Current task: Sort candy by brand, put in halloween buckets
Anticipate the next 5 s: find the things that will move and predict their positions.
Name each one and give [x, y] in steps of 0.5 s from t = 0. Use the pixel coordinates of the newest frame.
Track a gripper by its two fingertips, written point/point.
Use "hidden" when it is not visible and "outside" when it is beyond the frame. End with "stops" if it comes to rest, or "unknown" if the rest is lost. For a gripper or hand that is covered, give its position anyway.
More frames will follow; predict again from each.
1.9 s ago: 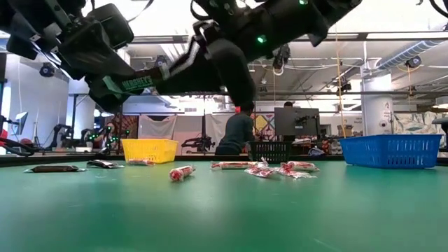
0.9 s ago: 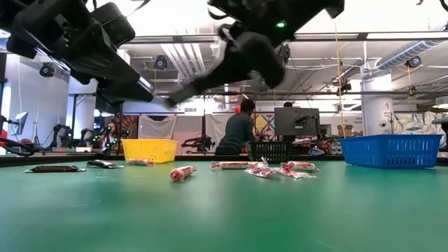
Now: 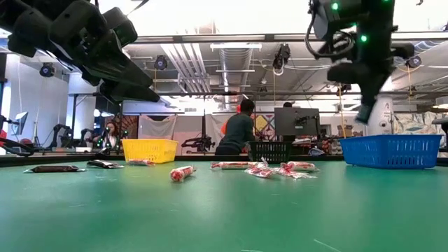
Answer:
Smarties candy roll: [234, 165] [234, 165] [234, 165] [234, 165] [234, 165] [234, 161] [206, 139] [165, 115] hidden hidden hidden
robot's left gripper: [158, 98]/[152, 85] [158, 98]/[152, 85] [181, 76]/[179, 66] [223, 118]/[221, 118] [236, 158]/[237, 160] [235, 169]/[235, 169] [217, 129]/[217, 129] [152, 119]/[153, 119] [152, 125]/[155, 125] [156, 123]/[161, 123] [178, 88]/[175, 88]
robot's right gripper: [371, 103]/[371, 103] [376, 117]/[381, 114] [300, 85]/[307, 86] [278, 37]/[282, 45] [282, 52]/[287, 59] [282, 52]/[287, 59] [283, 54]/[288, 61] [285, 63]/[290, 69] [284, 63]/[289, 70] [284, 62]/[289, 69] [264, 80]/[270, 82]

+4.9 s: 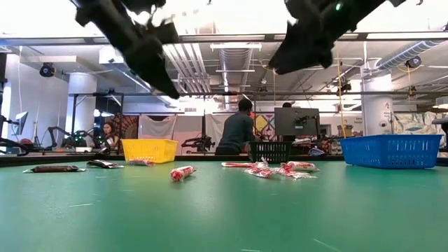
Smarties candy roll: [243, 165] [243, 165] [243, 165] [243, 164] [246, 137] [267, 98] hidden hidden hidden hidden hidden
robot's left gripper: [177, 97]/[178, 97] [174, 68]/[170, 67] [169, 75]/[166, 75] [175, 71]/[172, 71] [177, 69]/[174, 68] [187, 53]/[185, 51] [187, 54]/[185, 52] [184, 58]/[183, 56] [125, 111]/[120, 113] [111, 121]/[108, 121] [107, 140]/[100, 141]
robot's right gripper: [270, 67]/[277, 73] [255, 137]/[261, 132] [257, 162]/[262, 157] [261, 168]/[262, 167] [254, 125]/[254, 125] [276, 105]/[276, 105] [273, 122]/[277, 123] [273, 121]/[281, 122] [271, 122]/[277, 124] [268, 112]/[276, 115] [270, 113]/[278, 116]

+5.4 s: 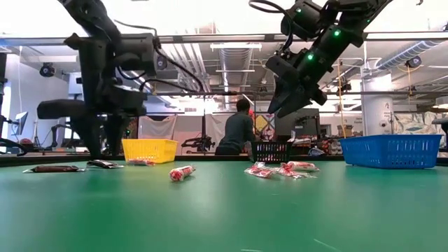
Hershey's chocolate bar: [104, 165] [99, 165] [115, 155] [158, 129] [185, 116] [191, 115] [204, 115] [281, 115] hidden hidden hidden
robot's left gripper: [113, 156]/[98, 159] [104, 169]/[91, 172] [109, 163]/[106, 164] [159, 123]/[159, 123] [182, 114]/[182, 114] [187, 111]/[187, 111] [189, 110]/[188, 109] [193, 119]/[187, 116] [195, 118]/[190, 114] [188, 124]/[183, 120] [165, 127]/[153, 119]
robot's right gripper: [270, 112]/[278, 116] [270, 113]/[278, 116] [269, 112]/[277, 116] [257, 94]/[259, 97] [225, 95]/[228, 98] [200, 103]/[204, 103] [204, 101]/[204, 101] [285, 102]/[285, 102] [361, 103]/[361, 102] [349, 105]/[349, 104] [278, 103]/[278, 103]

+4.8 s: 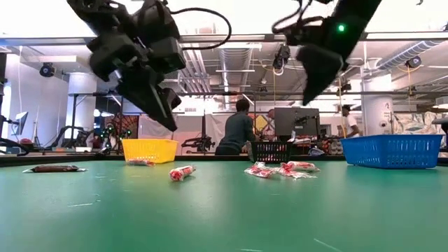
red and white wrapped candy: [291, 172] [291, 172] [291, 172] [291, 172] [292, 172] [299, 169] [274, 126] [267, 113] [262, 137] hidden hidden
Smarties candy roll: [301, 166] [301, 166] [301, 166] [301, 166] [301, 166] [305, 164] [307, 148] [306, 165] stops
robot's left gripper: [173, 128]/[164, 121] [145, 130]/[132, 122] [150, 108]/[140, 104] [150, 85]/[140, 79] [151, 96]/[142, 91] [156, 102]/[147, 98] [156, 101]/[147, 97] [154, 103]/[146, 98] [156, 101]/[149, 96] [157, 101]/[151, 97] [165, 96]/[158, 91]
robot's right gripper: [305, 105]/[305, 105] [289, 109]/[291, 111] [283, 130]/[295, 135] [277, 160]/[290, 159] [272, 175]/[283, 174] [274, 173]/[275, 173] [253, 122]/[253, 122] [256, 106]/[257, 106] [260, 128]/[262, 127] [258, 123]/[264, 122] [295, 141]/[293, 140]

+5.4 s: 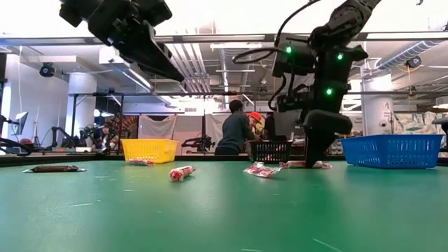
Smarties candy roll: [306, 165] [303, 165] [273, 143] [241, 107] [229, 95] [231, 97] [193, 106] [165, 113] hidden hidden hidden
robot's left gripper: [181, 79]/[176, 74] [199, 69]/[194, 63] [219, 53]/[212, 46] [217, 87]/[212, 82] [233, 92]/[230, 88] [226, 89]/[226, 88] [218, 97]/[218, 96] [160, 107]/[161, 107] [153, 128]/[154, 129] [164, 118]/[166, 116] [189, 80]/[191, 77]
robot's right gripper: [308, 166]/[307, 163] [308, 175]/[308, 175] [274, 147]/[274, 147] [228, 95]/[228, 96] [227, 93]/[227, 94] [229, 97]/[229, 98] [230, 94]/[232, 100] [238, 86]/[243, 92] [240, 98]/[246, 103] [248, 105]/[256, 114] [259, 111]/[270, 118]

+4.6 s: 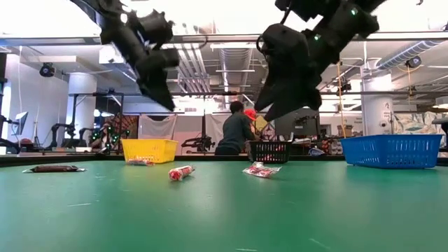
red and white wrapped candy: [261, 171] [261, 171] [261, 171] [264, 164] [271, 133] [271, 111] hidden hidden hidden hidden hidden
Smarties candy roll: [182, 173] [182, 173] [182, 173] [182, 173] [182, 173] [182, 173] [182, 173] [182, 173] [182, 173] [179, 173] [171, 173]
robot's left gripper: [172, 110]/[173, 108] [188, 74]/[190, 71] [167, 44]/[169, 41] [164, 47]/[166, 43] [173, 63]/[175, 58] [173, 59]/[174, 50] [169, 56]/[169, 46] [156, 83]/[159, 66] [168, 126]/[180, 116] [171, 163]/[190, 167] [177, 176]/[185, 179]
robot's right gripper: [255, 109]/[264, 119] [259, 120]/[270, 125] [252, 166]/[269, 165] [250, 174]/[257, 173] [263, 121]/[264, 121] [264, 93]/[265, 93] [264, 123]/[269, 122] [257, 101]/[265, 100] [276, 75]/[284, 75] [280, 79]/[288, 80] [280, 80]/[289, 81]

